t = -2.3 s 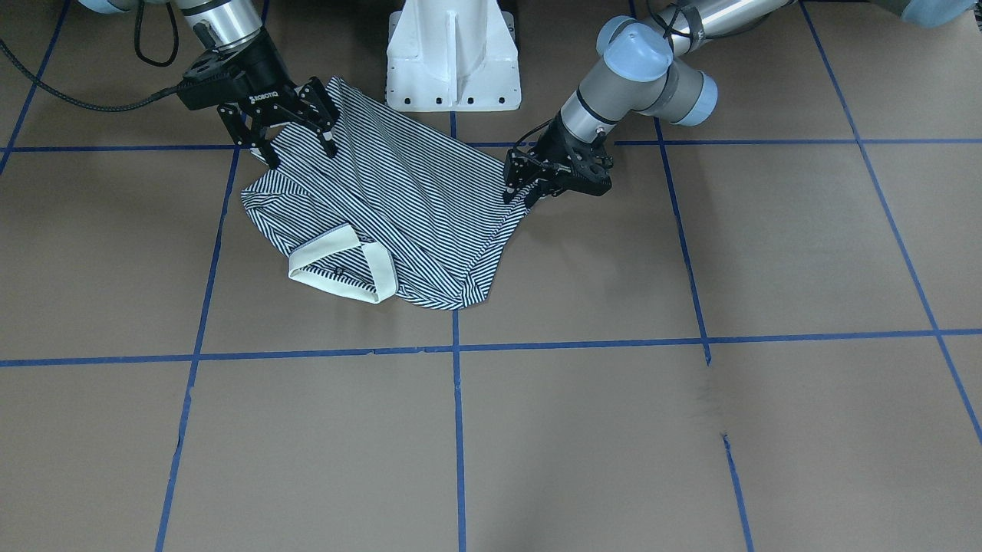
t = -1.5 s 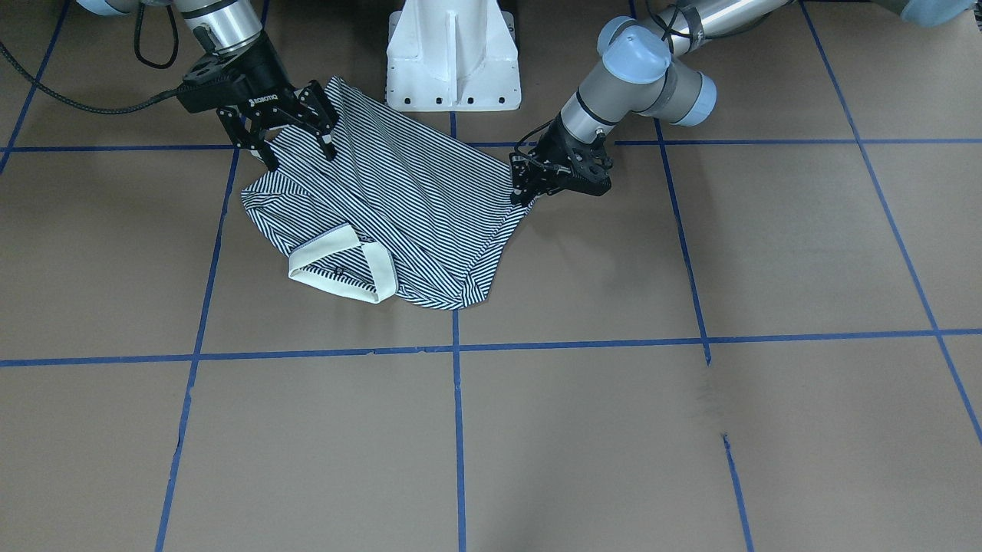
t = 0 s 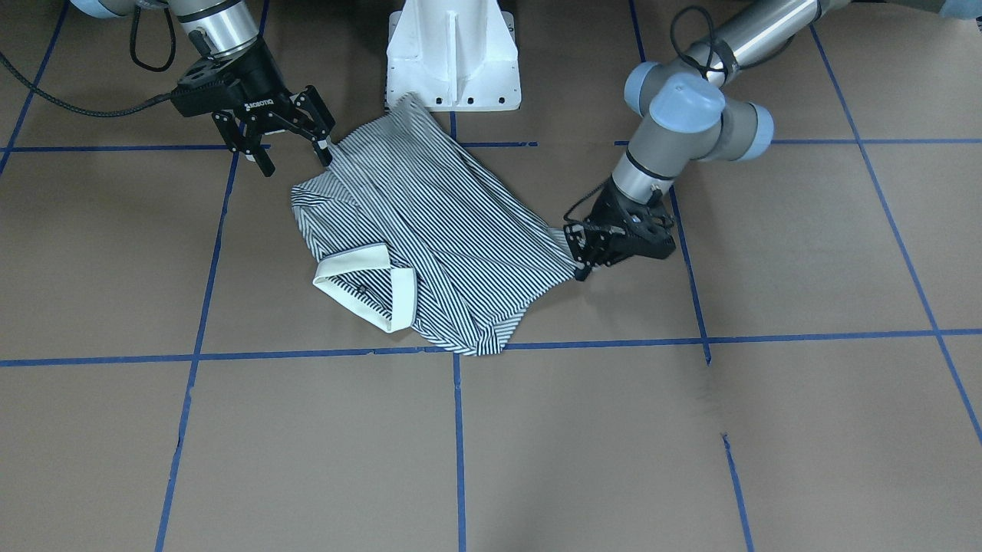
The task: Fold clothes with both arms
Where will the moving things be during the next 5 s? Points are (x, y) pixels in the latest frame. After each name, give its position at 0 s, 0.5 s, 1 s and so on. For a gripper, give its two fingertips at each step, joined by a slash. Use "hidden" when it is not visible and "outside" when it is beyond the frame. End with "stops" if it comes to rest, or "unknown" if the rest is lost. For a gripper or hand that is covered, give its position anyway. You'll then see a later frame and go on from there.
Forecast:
striped polo shirt: (428, 239) (472, 285) (516, 331) stops
robot's left gripper: (576, 278)/(576, 278) (619, 389)/(619, 389) (641, 463)/(641, 463) (650, 470)/(640, 470) (697, 467)/(663, 468) (742, 437)/(708, 434) stops
robot's right gripper: (329, 166)/(275, 176) (323, 170)/(270, 180) (321, 173)/(267, 182) (333, 185)/(279, 193) (400, 211)/(345, 219) (478, 214)/(422, 228) (521, 206)/(472, 225) (518, 201)/(481, 215) (507, 201)/(480, 211) (504, 200)/(481, 208) (485, 204)/(485, 204)

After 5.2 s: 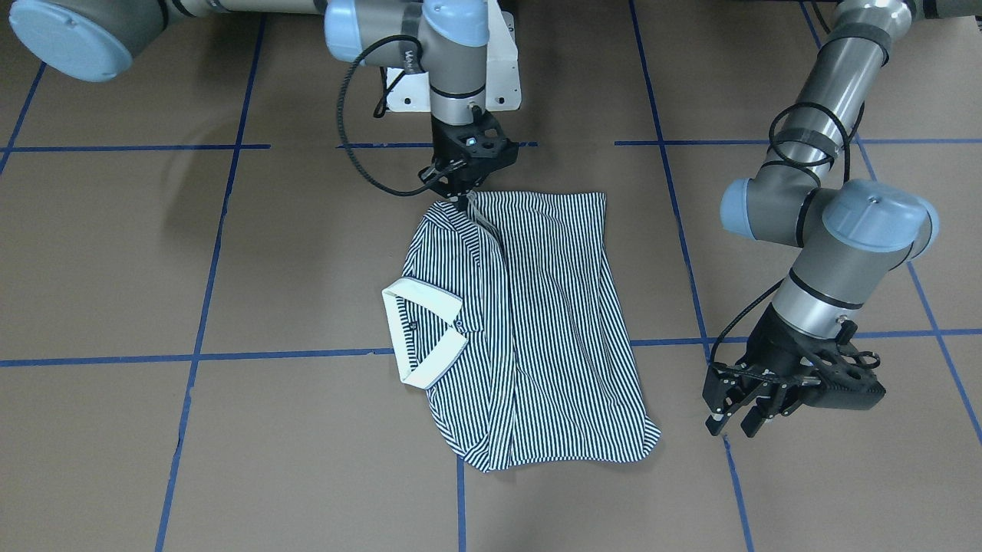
robot's left gripper: (744, 433)/(711, 431) (738, 431)/(706, 430) (734, 431)/(702, 430) (734, 429)/(701, 427) (745, 394)/(713, 389) (751, 376)/(720, 371) stops
robot's right gripper: (462, 209)/(462, 209) (429, 219)/(429, 219) (408, 220)/(407, 220) (432, 207)/(388, 217) (482, 275)/(426, 287) (522, 342)/(465, 352) (528, 370)/(478, 377) (533, 363)/(492, 369) (533, 354)/(497, 360) (525, 354)/(494, 359) (506, 359)/(503, 359)

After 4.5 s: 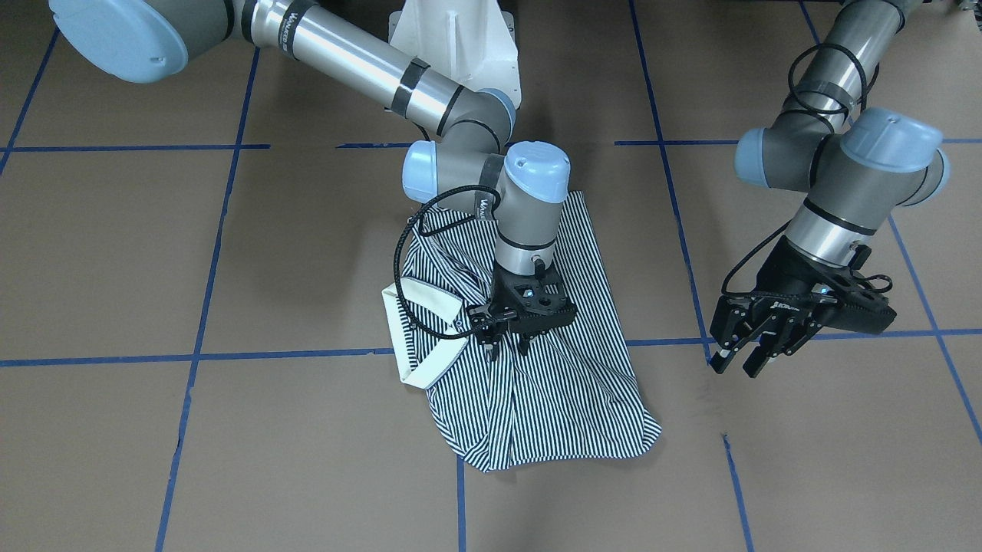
robot's right gripper: (524, 354)/(494, 359) (506, 359)/(503, 359) (484, 368)/(484, 368) (451, 370)/(450, 370) (438, 381)/(437, 381) (456, 373)/(415, 382) (466, 294)/(408, 305) (450, 230)/(401, 234) (434, 220)/(396, 220) (423, 224)/(411, 223) (418, 224)/(418, 224)

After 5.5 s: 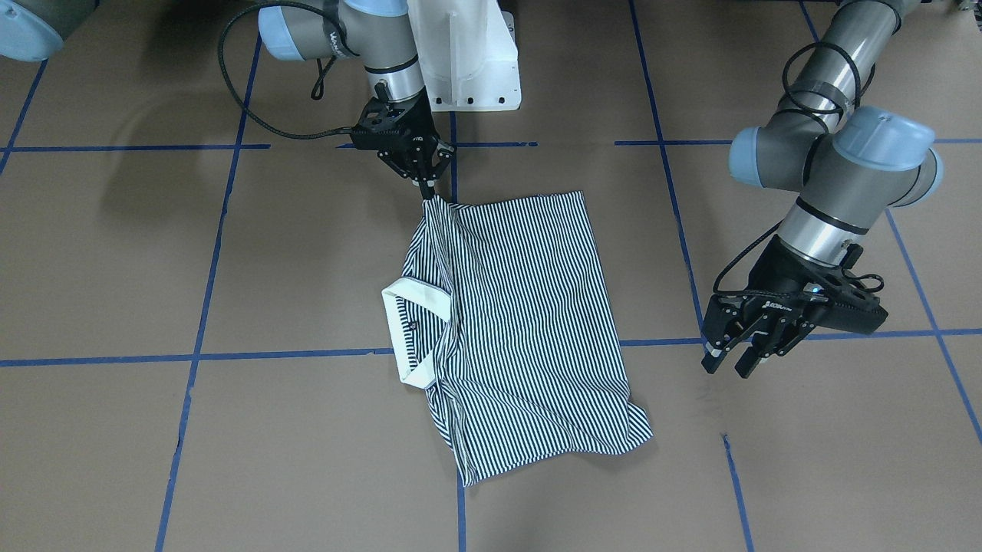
robot's right gripper: (431, 199)/(430, 199) (431, 194)/(431, 194) (436, 203)/(420, 203) (449, 217)/(422, 215) (453, 219)/(418, 215) (447, 217)/(414, 211) (451, 224)/(418, 216) (448, 226)/(416, 219) (440, 229)/(425, 225) (438, 225)/(432, 224) (436, 221)/(434, 221)

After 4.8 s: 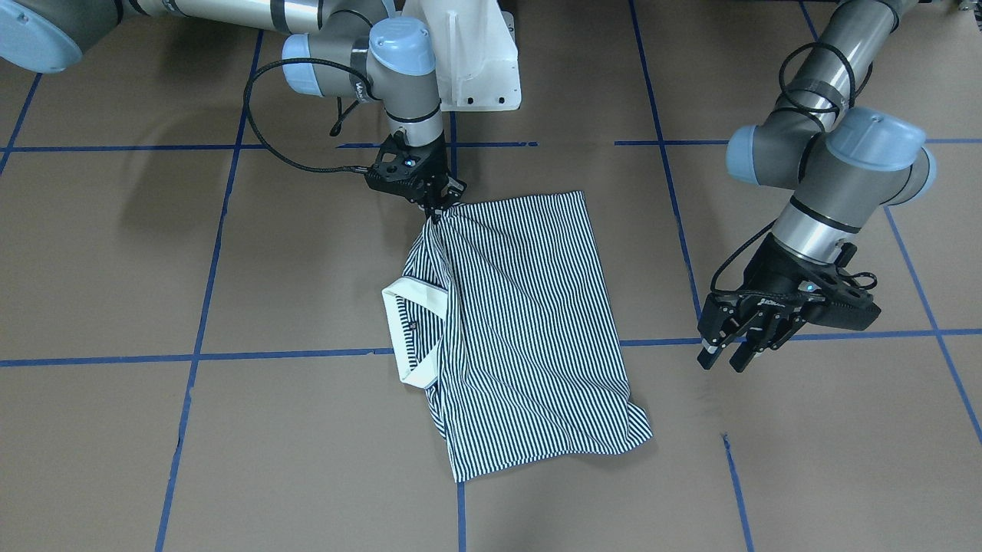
striped polo shirt: (516, 336) (508, 325) (500, 315) (496, 310) (495, 309) (491, 300) (481, 278) (474, 267) (473, 281) (473, 296) (474, 305)
robot's left gripper: (733, 369)/(702, 366) (677, 314)/(651, 311) (597, 211)/(575, 212) (569, 185)/(546, 188) (561, 173)/(539, 177) (554, 172)/(540, 175) (545, 168)/(545, 168) (541, 120)/(540, 120) (544, 188)/(544, 188) (585, 260)/(584, 260) (586, 333)/(586, 333)
robot's right gripper: (436, 223)/(434, 222) (430, 216)/(428, 216) (420, 198)/(418, 198) (416, 190)/(414, 189) (416, 188)/(413, 188) (416, 188)/(413, 188) (416, 183)/(413, 182) (398, 126)/(396, 126) (409, 193)/(407, 193) (419, 286)/(417, 285) (416, 329)/(414, 328)

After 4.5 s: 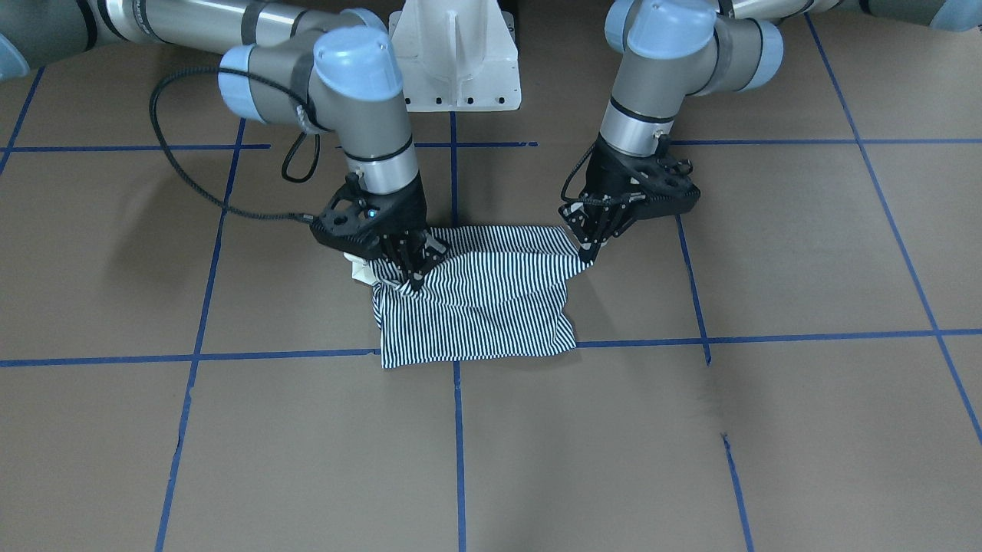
striped polo shirt: (473, 296) (474, 305) (475, 314) (476, 322) stops
robot's left gripper: (585, 261)/(584, 261) (587, 335)/(586, 335) (650, 405)/(623, 409) (660, 389)/(629, 391) (864, 383)/(821, 374) outside outside outside outside/(979, 224) stops
robot's right gripper: (419, 286)/(417, 286) (417, 330)/(414, 329) (409, 400)/(376, 392) (390, 405)/(329, 393) (196, 450)/(123, 449) outside outside outside outside outside outside

